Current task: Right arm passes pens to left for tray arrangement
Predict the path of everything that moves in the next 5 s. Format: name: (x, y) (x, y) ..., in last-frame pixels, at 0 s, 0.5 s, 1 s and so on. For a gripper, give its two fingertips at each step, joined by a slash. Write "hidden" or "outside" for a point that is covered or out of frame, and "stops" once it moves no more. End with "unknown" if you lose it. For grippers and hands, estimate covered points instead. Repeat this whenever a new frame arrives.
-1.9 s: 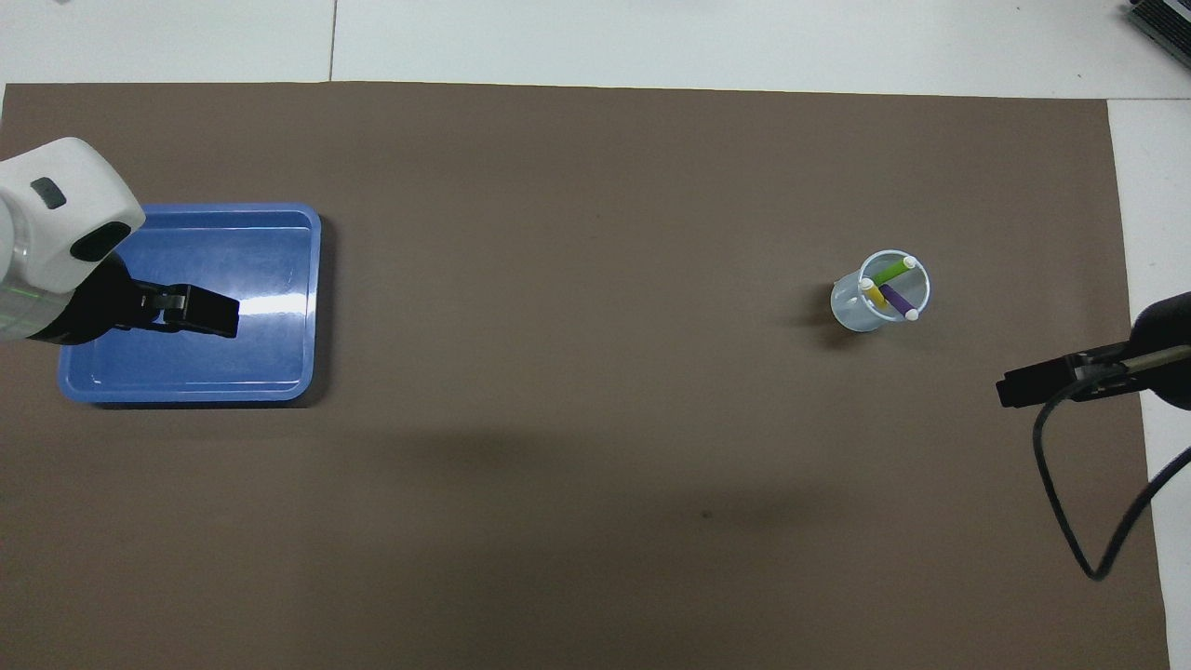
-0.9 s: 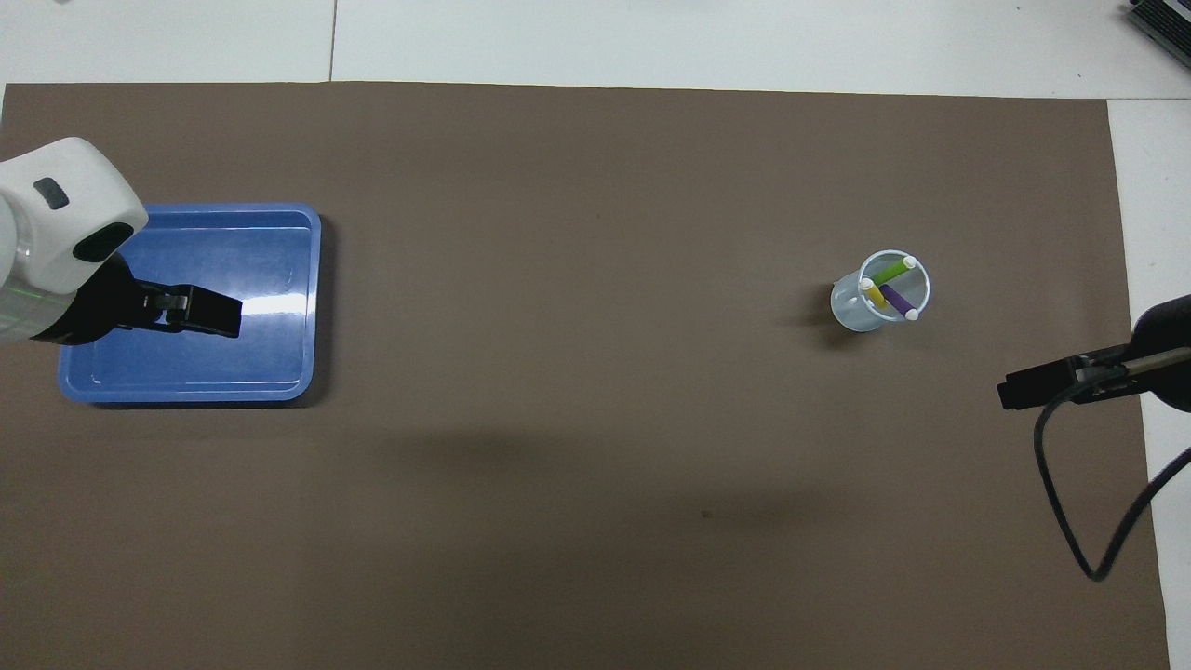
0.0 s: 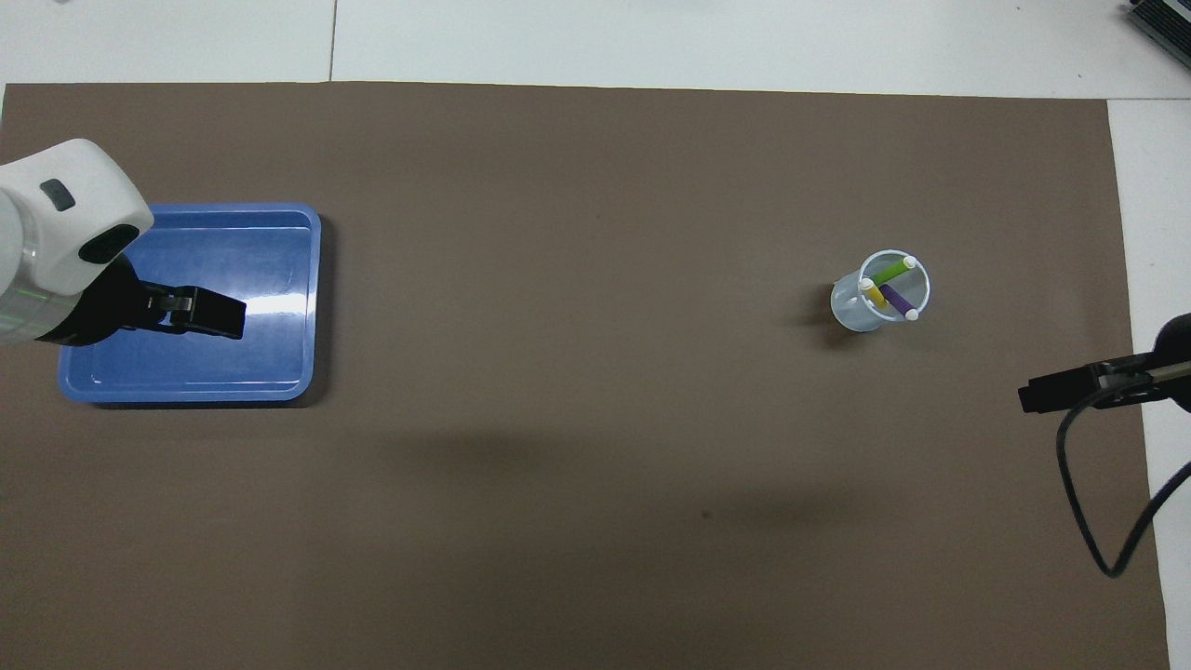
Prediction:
robot's left gripper: (234, 325)/(135, 318) (249, 321)/(148, 329) (279, 322)/(180, 345) (289, 311)/(200, 360) (306, 295)/(234, 364) (321, 307)/(255, 382) (323, 317)/(267, 396) (342, 315)/(299, 399) (358, 314)/(324, 400) (390, 305)/(365, 393) (410, 295)/(398, 384)
robot's right gripper: (1120, 387)/(1027, 400) (1120, 384)/(1027, 397) (1119, 384)/(1026, 397) (1114, 355)/(1021, 370) (1050, 290)/(969, 305) (991, 241)/(919, 256) (937, 242)/(880, 256) (925, 251)/(890, 260) (916, 259)/(892, 265) (909, 262)/(897, 265) (934, 254)/(921, 257)

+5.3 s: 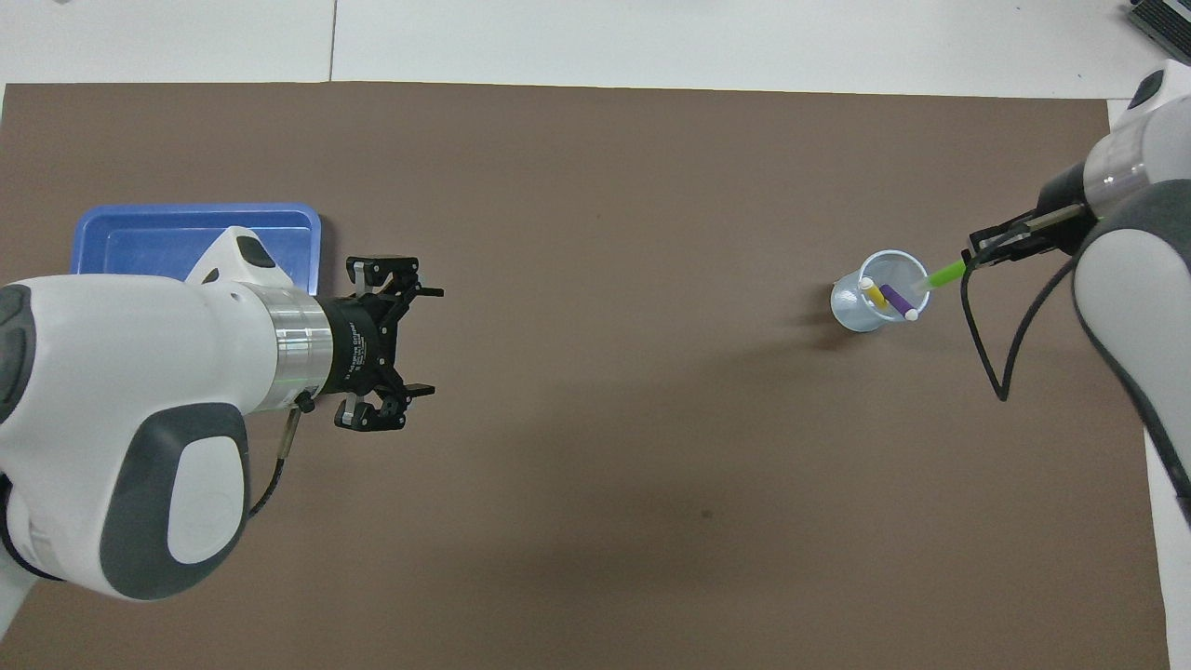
green pen: (944, 275) (850, 276) (693, 272) (615, 261) (596, 254) (583, 249) (583, 255) (576, 258) stops
robot's left gripper: (433, 292)/(426, 381) (463, 299)/(460, 389) (530, 308)/(543, 399) (578, 278)/(608, 361) (581, 227)/(620, 305) (577, 203)/(619, 278) (581, 214)/(615, 276) (569, 211)/(595, 260) (579, 223)/(597, 261) (568, 232)/(582, 271) (577, 251)/(582, 267)
robot's right gripper: (984, 255)/(969, 259) (909, 260)/(894, 261) (726, 257)/(714, 251) (645, 257)/(633, 248) (636, 244)/(625, 234) (614, 247)/(603, 235) (615, 251)/(604, 240) (605, 259)/(594, 249) stops

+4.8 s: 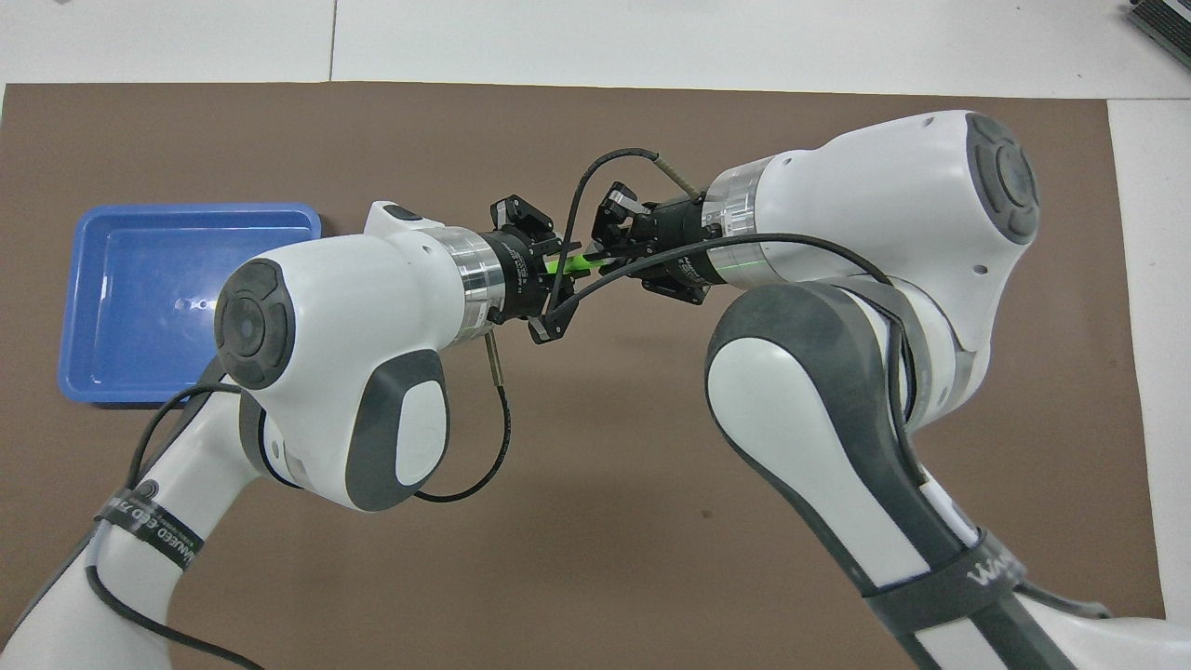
green pen: (568, 266) (566, 263) (562, 261) (499, 267) (388, 280) (276, 286) (174, 285) (116, 283) (95, 281) (120, 290) (132, 297)
robot's left gripper: (574, 244)/(582, 268) (577, 251)/(582, 267) (573, 246)/(576, 262) (514, 251)/(514, 268) (401, 269)/(395, 283) (285, 278)/(273, 287) (193, 283)/(177, 286) (102, 273)/(86, 274) (104, 280)/(89, 279) (127, 294)/(113, 293) (143, 298)/(129, 298)
robot's right gripper: (604, 263)/(593, 252) (606, 261)/(594, 251) (644, 273)/(596, 225) (824, 273)/(753, 231) (974, 272)/(899, 242) (996, 284)/(917, 261) (1008, 281)/(926, 266) (1031, 279)/(946, 273) (1048, 298)/(962, 295) stops

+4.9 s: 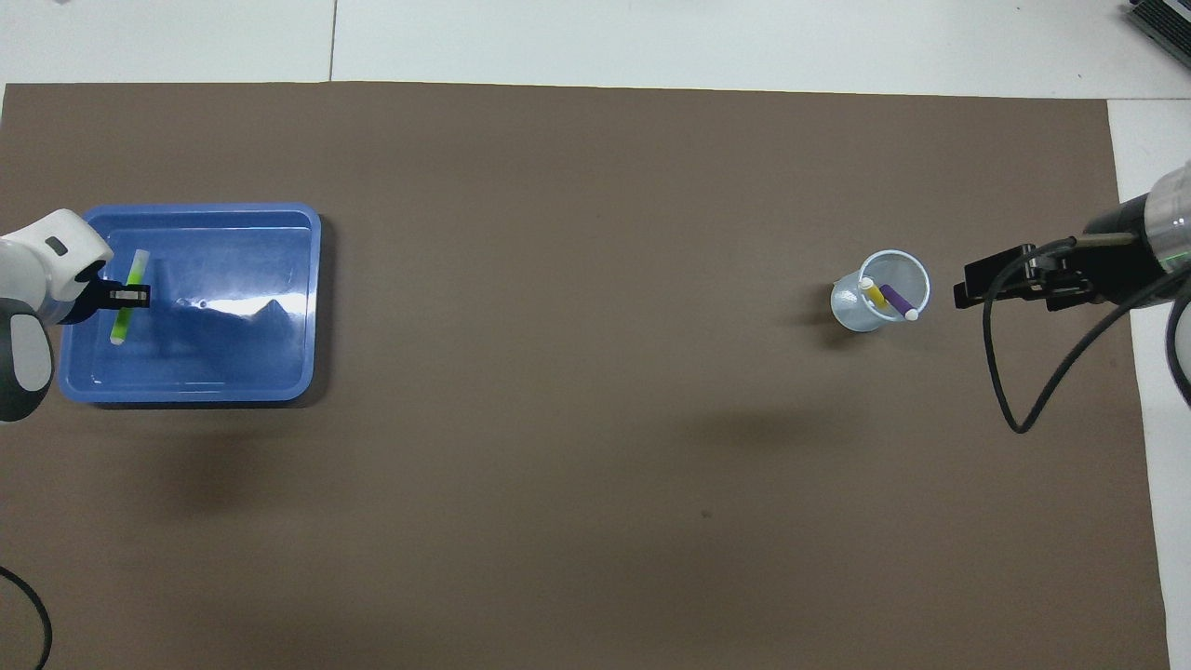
green pen: (128, 296) (146, 304) (150, 305) (151, 305) hidden hidden hidden hidden (151, 305) stops
robot's left gripper: (137, 296)/(123, 296) (152, 302)/(136, 301) (138, 286)/(99, 284) (150, 263)/(101, 267) (268, 268)/(205, 295) (396, 276)/(334, 330) (455, 275)/(406, 348) (523, 280)/(485, 360) (558, 273)/(539, 358) (559, 267)/(553, 353) (559, 262)/(556, 349)
robot's right gripper: (1046, 300)/(960, 297) (1046, 300)/(960, 297) (1046, 300)/(960, 297) (1046, 300)/(960, 297) (1046, 300)/(960, 297) (1064, 300)/(976, 297) (1073, 306)/(988, 303) (1017, 269)/(938, 281) (953, 289)/(889, 300) (936, 305)/(896, 312) (933, 305)/(897, 313)

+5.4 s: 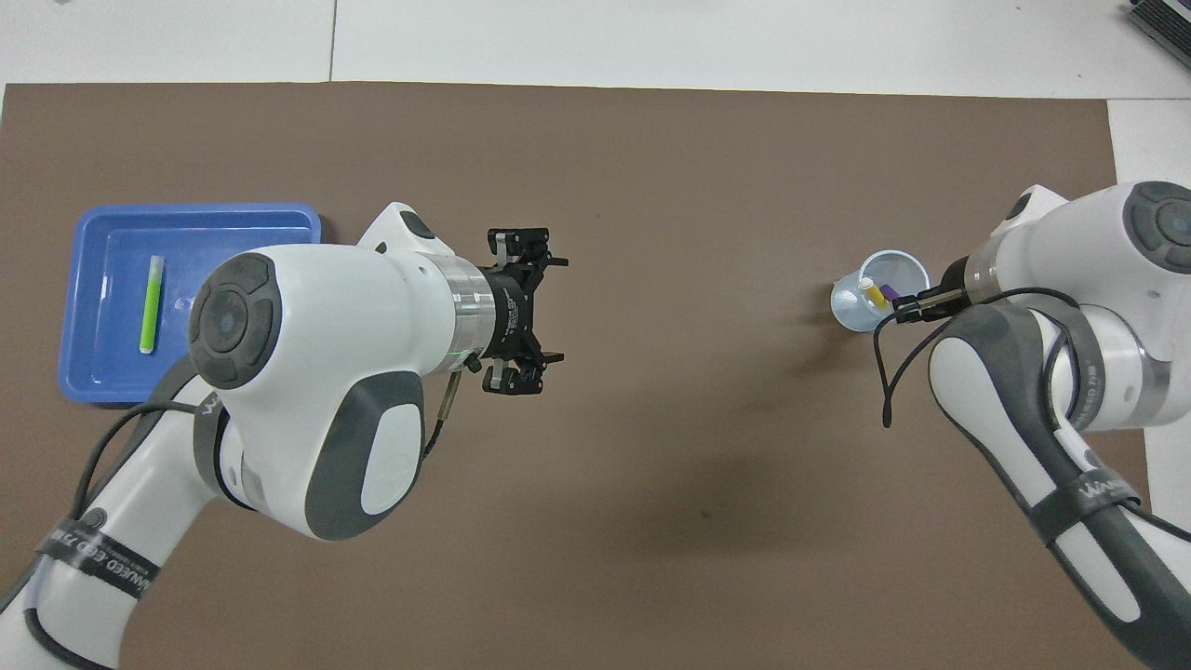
purple pen: (893, 298) (893, 298) (893, 298) (893, 297) (894, 296) (909, 292) (955, 287) (836, 238) (742, 208) (680, 219) (656, 230)
robot's left gripper: (559, 262)/(556, 349) (559, 261)/(556, 348) (559, 262)/(556, 348) (562, 263)/(559, 350) (562, 260)/(559, 346) (562, 259)/(559, 345) (561, 258)/(559, 345) (566, 253)/(566, 340) (603, 240)/(611, 330) (630, 224)/(652, 316) (642, 204)/(672, 293)
robot's right gripper: (925, 309)/(898, 315) (922, 306)/(899, 311) (920, 306)/(900, 310) (917, 308)/(900, 311) (917, 308)/(905, 310) (941, 304)/(927, 307) (996, 299)/(981, 301) (889, 251)/(876, 245) (771, 226)/(763, 214) (718, 235)/(710, 223) (685, 254)/(676, 242)

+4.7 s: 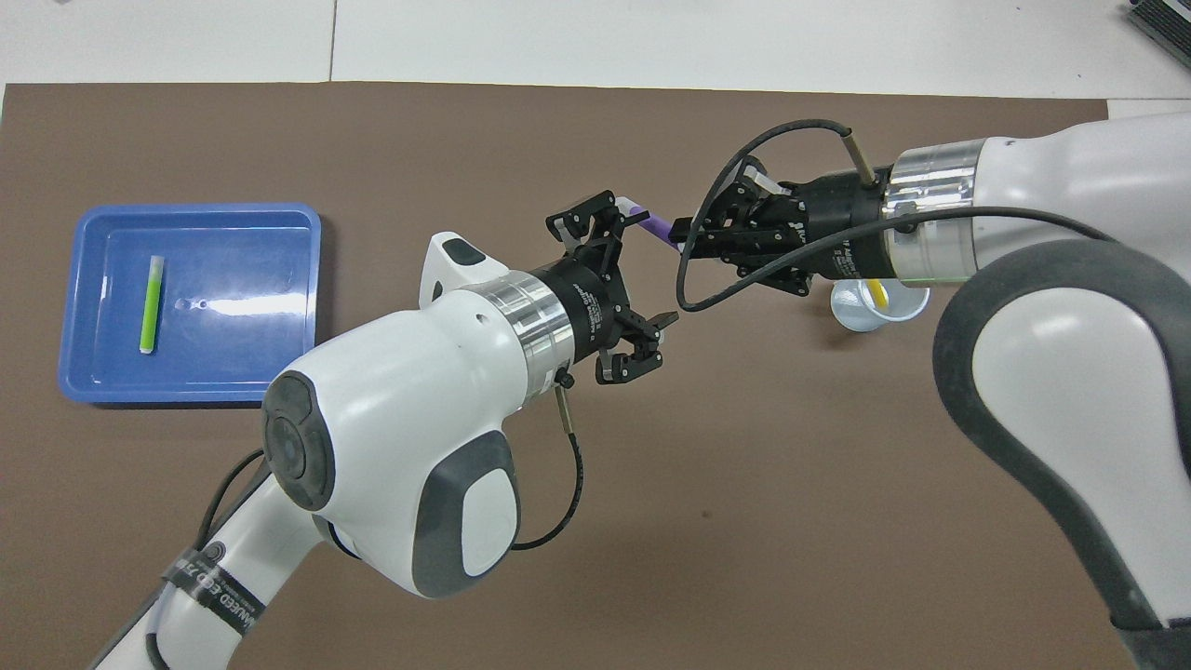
purple pen: (655, 225) (657, 232) (657, 234) (657, 234) (655, 237) (652, 239) (617, 243) (540, 254) (456, 269) (356, 280) (249, 289)
robot's left gripper: (641, 216)/(668, 308) (640, 198)/(668, 279) (652, 205)/(669, 248) (659, 216)/(667, 240) (662, 221)/(669, 240) (657, 217)/(663, 235) (622, 228)/(624, 245) (555, 247)/(552, 263) (461, 255)/(454, 269) (368, 272)/(357, 282) (265, 284)/(251, 289)
robot's right gripper: (686, 245)/(676, 233) (687, 254)/(677, 242) (687, 255)/(677, 243) (690, 250)/(682, 238) (693, 252)/(679, 233) (741, 272)/(692, 213) (895, 270)/(829, 234) (1029, 286)/(942, 276) (1064, 295)/(976, 286) (1076, 296)/(988, 286) (1078, 301)/(989, 292)

